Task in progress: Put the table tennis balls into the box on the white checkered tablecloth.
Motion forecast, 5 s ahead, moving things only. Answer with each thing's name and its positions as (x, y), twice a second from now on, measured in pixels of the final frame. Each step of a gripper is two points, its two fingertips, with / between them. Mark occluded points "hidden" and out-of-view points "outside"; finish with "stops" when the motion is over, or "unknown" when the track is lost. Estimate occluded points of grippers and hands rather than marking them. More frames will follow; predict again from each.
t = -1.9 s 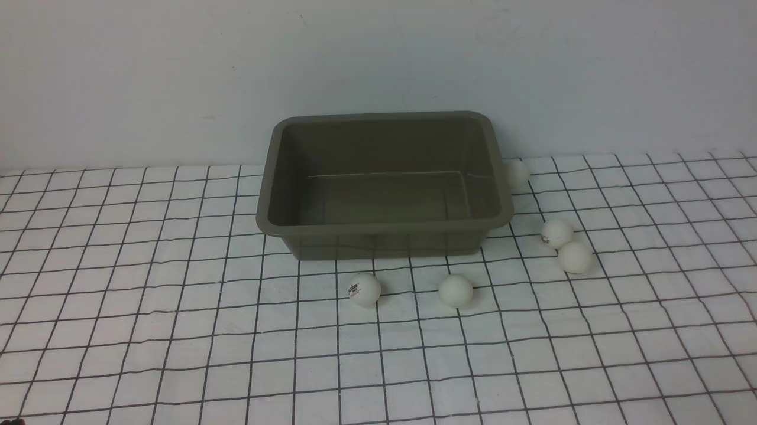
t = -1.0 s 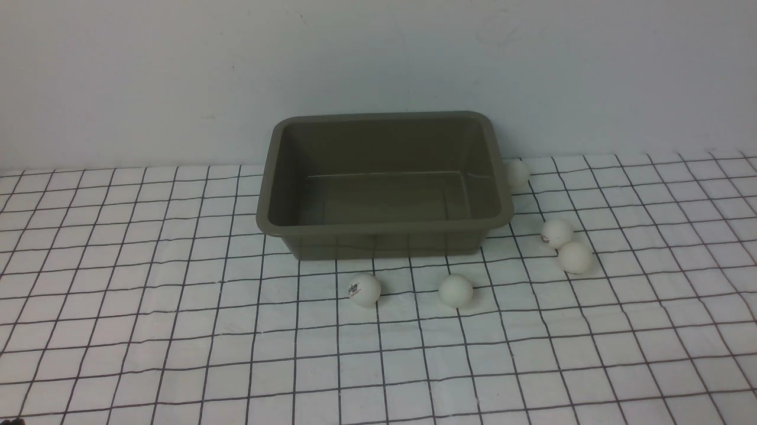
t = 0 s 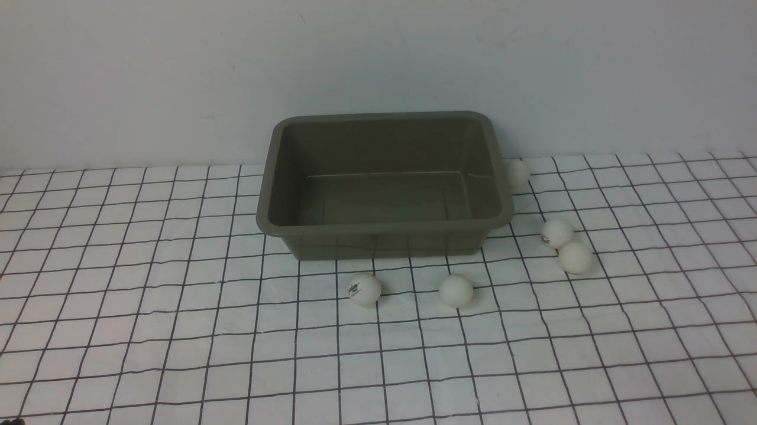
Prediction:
white table tennis ball: (575, 256) (575, 256) (575, 256) (575, 256) (575, 256) (575, 256) (575, 256) (575, 256) (579, 259) (592, 241) (496, 185)
robot's right gripper: outside outside (727, 245)/(727, 245) (626, 226)/(627, 225) (603, 196)/(606, 195) (583, 238)/(604, 230) (555, 251)/(598, 236) (553, 263)/(594, 249) (565, 264)/(592, 255) (576, 259)/(605, 249) (481, 139)/(511, 130)

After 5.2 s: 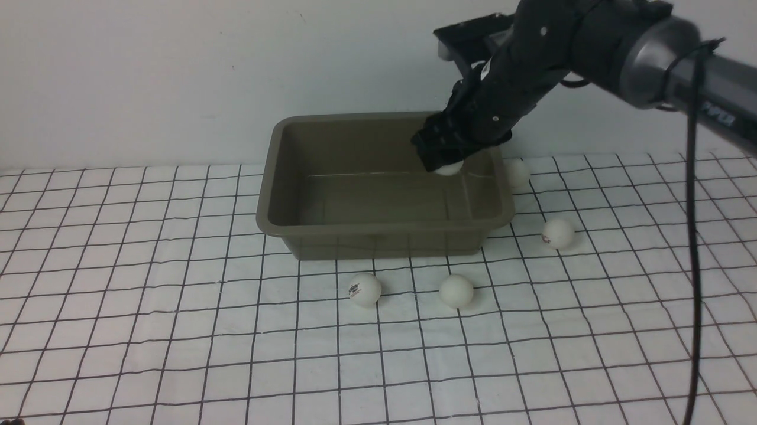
white table tennis ball: (447, 159) hidden (395, 231) (393, 231) (394, 231) (408, 231) (421, 230) (415, 230) (394, 231) (373, 231) (358, 233)
white table tennis ball: (557, 233) (557, 233) (557, 233) (558, 233) (561, 235) (562, 216) (522, 132) (433, 162) (442, 165) (451, 168) (452, 169)
robot's right gripper: (433, 154)/(460, 144) (436, 150)/(467, 134) (531, 135)/(567, 121) (551, 225)/(586, 217) (541, 240)/(574, 232) (553, 235)/(580, 226) (455, 127)/(481, 118) (418, 175)/(447, 161) (527, 117)/(562, 107) (520, 155)/(553, 147) (509, 159)/(541, 152)

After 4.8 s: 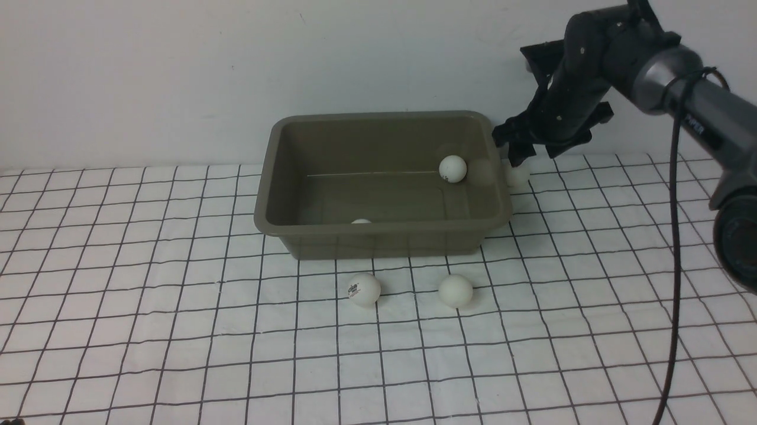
white table tennis ball: (362, 233) (351, 234) (340, 235) stops
white table tennis ball: (515, 174) (515, 174) (515, 174) (515, 174) (515, 174) (526, 171) (535, 168) (538, 169) (538, 169) hidden hidden
robot's right gripper: (512, 162)/(544, 155) (507, 171)/(538, 164) (503, 167)/(534, 160) (498, 168)/(528, 162) (495, 167)/(525, 162) (514, 164)/(545, 158) (508, 155)/(538, 148) (521, 152)/(551, 146) (523, 167)/(553, 162) (525, 178)/(549, 173) (528, 178)/(553, 174)

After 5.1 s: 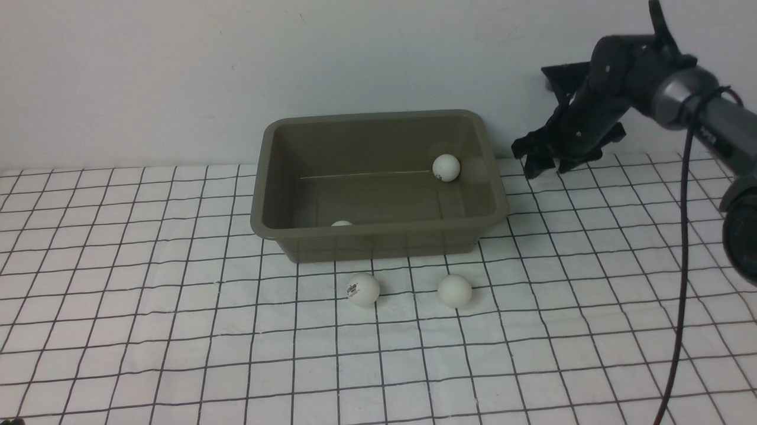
white table tennis ball: hidden hidden hidden (407, 216) (386, 217) (366, 219) stops
robot's right gripper: (532, 167)/(558, 162) (460, 116)/(486, 109) (408, 182)/(433, 170) (418, 120)/(450, 107) (494, 174)/(532, 158) (491, 288)/(526, 277) (453, 298)/(485, 286) (449, 294)/(480, 283) (447, 294)/(479, 283) (445, 288)/(476, 277) (444, 287)/(475, 276)

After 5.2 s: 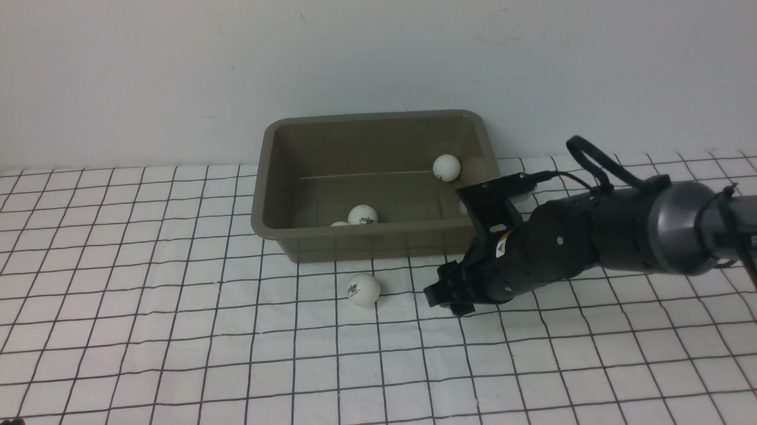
white table tennis ball: hidden hidden hidden (397, 177) hidden hidden hidden hidden (415, 197) (405, 197) (399, 199)
robot's right gripper: (443, 303)/(474, 292) (439, 300)/(467, 290) (392, 227)/(423, 211) (401, 159)/(427, 148) (405, 160)/(431, 148) (409, 158)/(435, 145) (410, 174)/(435, 161) (412, 174)/(439, 159) (475, 14)/(476, 14) (613, 87)/(613, 86) (692, 180)/(692, 180)

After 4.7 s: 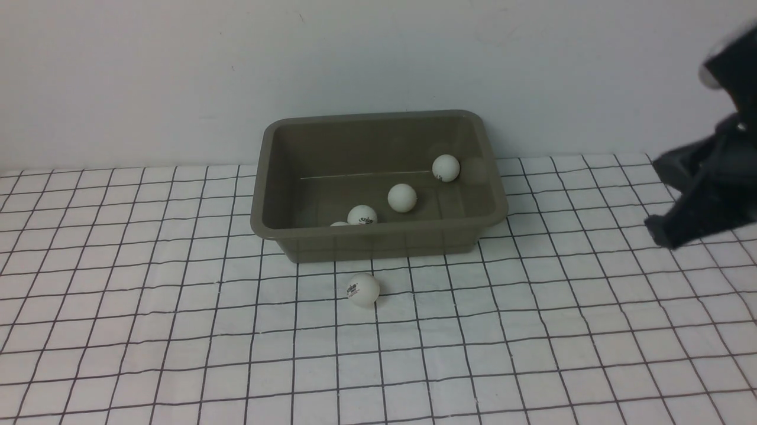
robot's left gripper: outside outside outside (102, 363)/(102, 363) (224, 315)/(234, 319) (357, 307)/(368, 310) (365, 291)/(390, 302) (347, 286)/(391, 310) (349, 271)/(393, 293) (365, 277)/(404, 297) (374, 284)/(400, 299)
robot's right gripper: (674, 167)/(674, 167) (692, 188)/(692, 188) (731, 212)/(731, 212) outside outside outside outside outside outside outside outside

